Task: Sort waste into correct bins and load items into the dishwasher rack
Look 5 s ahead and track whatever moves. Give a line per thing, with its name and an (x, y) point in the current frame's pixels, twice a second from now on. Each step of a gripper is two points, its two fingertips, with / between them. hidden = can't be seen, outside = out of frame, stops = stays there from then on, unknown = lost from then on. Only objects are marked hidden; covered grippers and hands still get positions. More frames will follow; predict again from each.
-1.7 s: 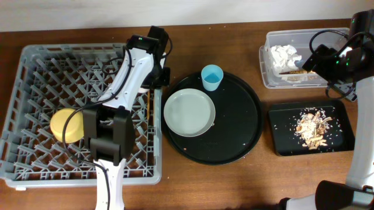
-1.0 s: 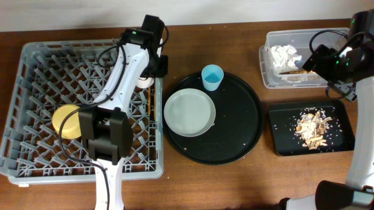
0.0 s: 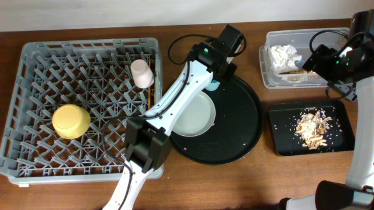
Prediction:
blue cup: (212, 78) (212, 78) (212, 78) (209, 74) (188, 61) (160, 57) (158, 74) (155, 91) (158, 101) (149, 98) (134, 92)
robot's left gripper: (217, 69)/(227, 74) (218, 76)/(227, 81) (218, 81)/(225, 84) (222, 81)/(222, 81) (192, 51)/(192, 51) (150, 36)/(150, 36) (147, 85)/(147, 85) (148, 89)/(148, 89) (149, 97)/(149, 97) (138, 97)/(138, 97) (131, 108)/(133, 108)

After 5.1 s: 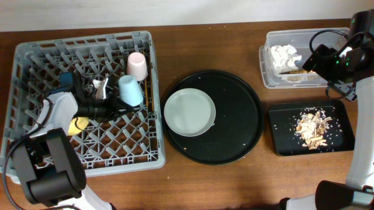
blue cup: (130, 90) (131, 93) (131, 95) (131, 96) (133, 103) stops
pale grey plate: (189, 113) (189, 113) (189, 113) (189, 113) (189, 113) (189, 113) (189, 113) (189, 113) (189, 115) (159, 91) (128, 66)
robot's left gripper: (130, 110)/(131, 109) (123, 98)/(123, 98) (124, 75)/(124, 75) (121, 81)/(121, 81) (125, 90)/(125, 90) (165, 93)/(183, 96) (200, 119)/(216, 128) (202, 126)/(214, 134) (208, 130)/(208, 130) (193, 72)/(193, 72) (117, 46)/(117, 46)

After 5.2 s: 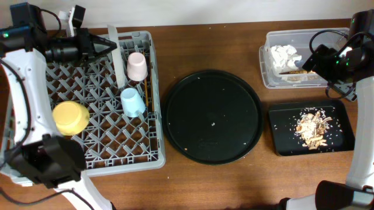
pale grey plate: (116, 57) (117, 63) (118, 69) stops
robot's left gripper: (116, 44)/(116, 44) (112, 48)/(112, 48) (104, 62)/(111, 54) (61, 75)/(67, 63) (108, 111)/(137, 111) (117, 120)/(148, 125) (133, 119)/(158, 135) (126, 133)/(153, 149) (100, 134)/(131, 134) (91, 135)/(122, 132) (91, 135)/(122, 132)

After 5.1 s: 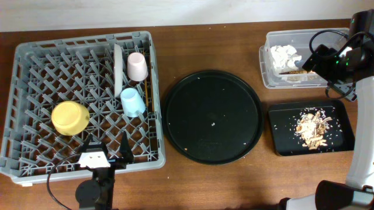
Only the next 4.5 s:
robot's right gripper: (311, 67)/(340, 88) (315, 66)/(344, 88) (367, 120)/outside (309, 161)/(344, 171) (279, 127)/(310, 127) (268, 125)/(296, 123) (262, 129)/(292, 126) (258, 131)/(288, 126) stops

